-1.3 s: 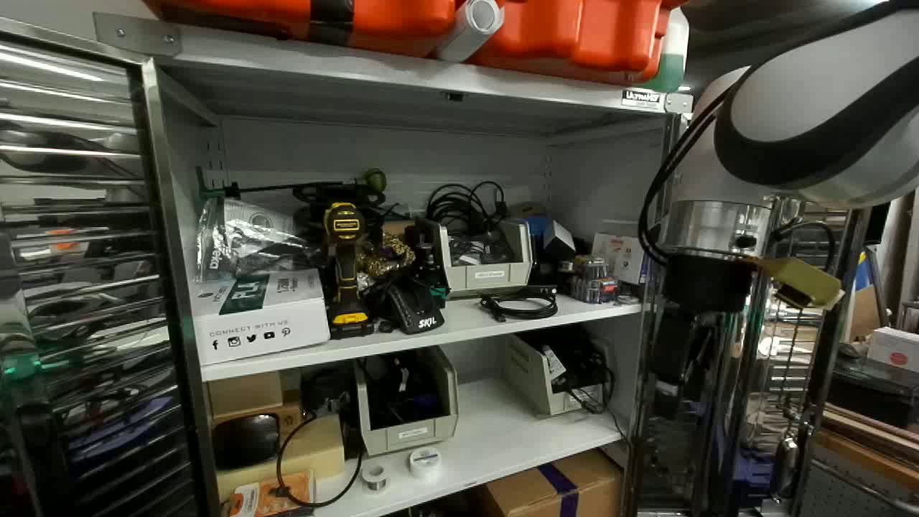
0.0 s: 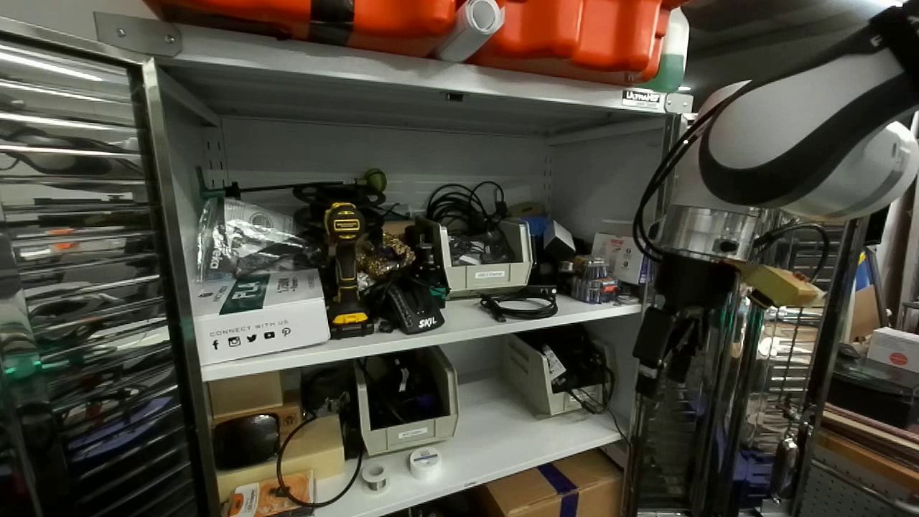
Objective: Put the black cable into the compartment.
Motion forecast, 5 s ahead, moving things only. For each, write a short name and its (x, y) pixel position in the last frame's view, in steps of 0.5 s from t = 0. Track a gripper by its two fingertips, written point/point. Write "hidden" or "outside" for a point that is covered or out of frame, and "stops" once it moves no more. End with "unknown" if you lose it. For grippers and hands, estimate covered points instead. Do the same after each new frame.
coiled black cable: (518, 304) (518, 304) (518, 304) (518, 304) (518, 304) (518, 304) (519, 306) (520, 309) (521, 313) (524, 291) (533, 217)
gripper: (674, 381)/(645, 395) (645, 339)/(611, 345) (610, 315)/(573, 317) (591, 303)/(553, 302) (583, 302)/(546, 301) (569, 307)/(539, 306) (559, 314)/(549, 313) (562, 319)/(557, 319) (554, 326)/(550, 326) (566, 285)/(561, 285) (569, 214)/(564, 214)

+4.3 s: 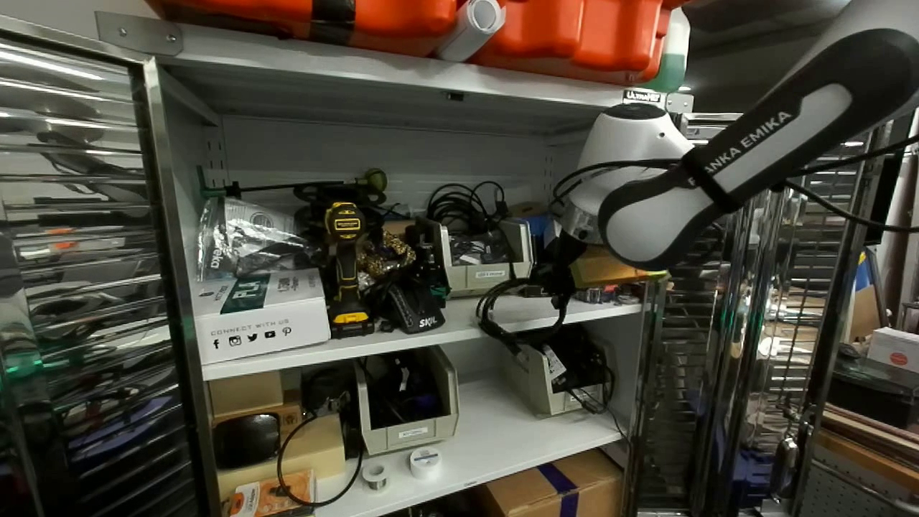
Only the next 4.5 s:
coiled black cable: (521, 316) (530, 242) (518, 220) (495, 225) (470, 225) (475, 241) stops
gripper: (559, 306)/(554, 307) (571, 233)/(566, 233) (551, 209)/(548, 209) (522, 221)/(519, 221) (500, 218)/(497, 218) (505, 238)/(496, 238) (500, 238)/(469, 237) (507, 242)/(469, 242) (527, 277)/(481, 278) (605, 295)/(547, 293)

